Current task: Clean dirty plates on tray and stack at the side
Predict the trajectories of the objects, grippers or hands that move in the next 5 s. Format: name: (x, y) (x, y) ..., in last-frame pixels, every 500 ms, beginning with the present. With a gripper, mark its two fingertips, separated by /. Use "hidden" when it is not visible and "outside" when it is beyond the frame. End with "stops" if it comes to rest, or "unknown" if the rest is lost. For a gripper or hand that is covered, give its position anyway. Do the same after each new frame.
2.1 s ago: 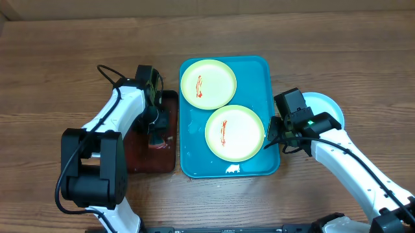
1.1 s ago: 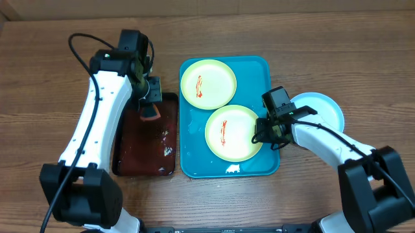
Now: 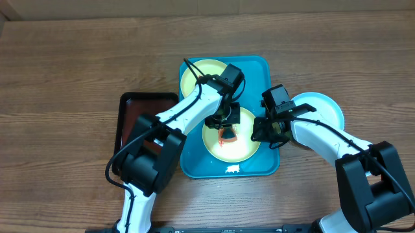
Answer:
yellow plate: (231, 134) (231, 134) (232, 135) (235, 132) (238, 129) stops
green and orange sponge: (228, 133) (215, 129) (230, 134) (222, 131) (229, 132) (226, 131) (228, 125) (238, 127) (228, 131) (190, 128) (141, 121)
robot's left gripper: (226, 126)/(226, 126) (217, 121)/(217, 121) (230, 136)/(230, 136) (210, 127)/(210, 127) (236, 124)/(237, 124) (218, 126)/(218, 126) (228, 116)/(228, 116) (248, 124)/(248, 124) (227, 128)/(227, 128) (202, 115)/(202, 115) (136, 113)/(136, 113)
robot's right gripper: (259, 136)/(259, 136) (259, 137)/(259, 137) (260, 138)/(260, 138) (261, 138)/(261, 138) (267, 139)/(267, 139) stops

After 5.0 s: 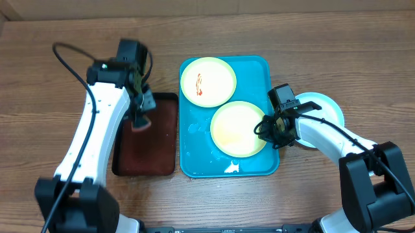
yellow plate: (239, 129) (242, 131) (210, 112) (168, 112) (158, 113) (156, 112) (157, 111) (167, 106) (213, 73) (290, 97) (318, 117)
green and orange sponge: (141, 121) (144, 136) (146, 142) stops
robot's left gripper: (136, 113)/(136, 113) (130, 139)/(152, 131) (101, 92)/(135, 76) (95, 88)/(129, 70) stops
robot's right gripper: (267, 138)/(267, 138) (268, 139)/(268, 139) (249, 102)/(249, 102) (198, 102)/(198, 102) (188, 114)/(188, 114) (189, 112)/(189, 112) (190, 112)/(190, 112) (192, 110)/(192, 110) (237, 81)/(237, 81) (347, 113)/(347, 113) (332, 129)/(342, 138)

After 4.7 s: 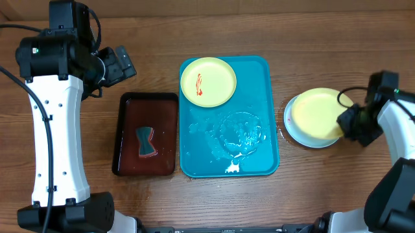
yellow plate: (322, 114) (316, 119) stops
yellow plate: (208, 82) (208, 82) (208, 82) (210, 86) (222, 100) (233, 116) (228, 119) stops
green and orange sponge: (146, 142) (146, 142) (146, 142) (146, 142) (146, 142) (146, 142) (146, 142) (146, 142) (155, 132) (165, 122) (167, 119)
robot's left gripper: (95, 88)/(129, 70) (95, 88)/(129, 70) (95, 88)/(129, 70) (95, 88)/(129, 70) (95, 88)/(129, 70) (95, 88)/(129, 70) (116, 88)/(150, 76) (140, 136)/(159, 130) (150, 151)/(151, 151) (146, 130)/(161, 126) (150, 120)/(166, 116)
robot's right gripper: (344, 135)/(344, 135) (320, 100)/(332, 107) (239, 73)/(253, 71) (237, 85)/(241, 84) (253, 91)/(254, 91) (263, 119)/(263, 119) (256, 127)/(261, 127) (259, 122)/(267, 122) stops

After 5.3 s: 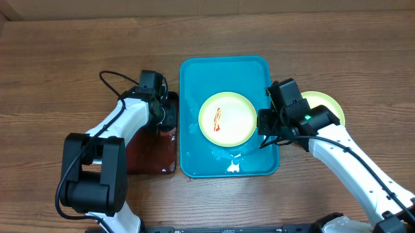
green and orange sponge: (167, 118) (160, 120) (180, 110) (200, 100) (220, 116) (219, 121) (214, 123) (213, 121) (212, 119) (228, 123) (220, 121)
robot's left gripper: (165, 123)/(167, 122) (157, 122)/(157, 122) (154, 101)/(154, 101) (202, 95)/(202, 95) (221, 111)/(221, 111) (221, 117)/(221, 117) (214, 116)/(214, 116) (232, 118)/(232, 118) (210, 115)/(210, 115) (227, 117)/(227, 117) (222, 125)/(222, 125)
robot's right gripper: (259, 122)/(267, 123) (260, 123)/(268, 123) (260, 123)/(268, 123) (258, 117)/(266, 118) (257, 121)/(258, 122) (254, 118)/(263, 118) (250, 122)/(251, 122) (252, 123)/(252, 123) (254, 125)/(254, 125) (261, 124)/(262, 124) (262, 124)/(262, 124)

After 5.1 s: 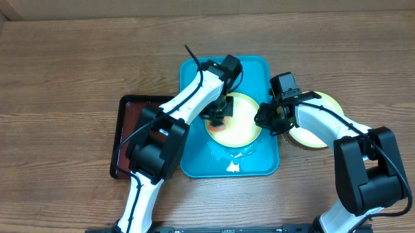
yellow plate: (234, 120) (234, 118) (234, 118) (238, 113) stops
green and orange sponge: (217, 120) (222, 112) (230, 126) (232, 122) (222, 112) (235, 116) (231, 114) (228, 110) (224, 112) (220, 116) (202, 122)
robot's left gripper: (214, 119)/(215, 119) (224, 107)/(224, 107) (231, 123)/(231, 123) (232, 118)/(232, 118) (215, 104)/(215, 104) (233, 109)/(233, 109) (240, 112)/(240, 112) (222, 106)/(223, 106) (250, 117)/(250, 117) (220, 115)/(220, 115) (207, 92)/(207, 92)

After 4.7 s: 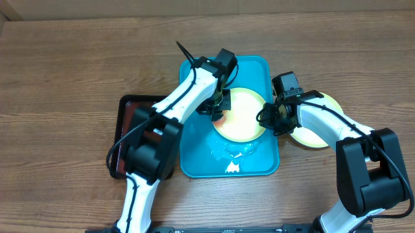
yellow plate: (240, 115) (240, 115) (240, 115) (235, 119) (196, 116) (164, 115) (156, 117) (154, 118) (154, 116) (159, 113) (180, 100)
green and orange sponge: (219, 117) (191, 126) (163, 134) (156, 134) (155, 133) hidden hidden hidden hidden hidden (155, 133)
robot's left gripper: (214, 112)/(214, 112) (173, 92)/(173, 92) (151, 128)/(153, 128) (136, 115)/(151, 110) (73, 90)/(106, 69) (72, 93)/(104, 72) stops
robot's right gripper: (267, 126)/(267, 126) (267, 126)/(267, 126) (267, 126)/(267, 126) (270, 132)/(270, 132) (228, 100)/(228, 100) (192, 110)/(192, 110) (188, 111)/(188, 111) (185, 114)/(185, 114) (185, 114)/(185, 114) (186, 113)/(186, 113) (219, 88)/(219, 88)

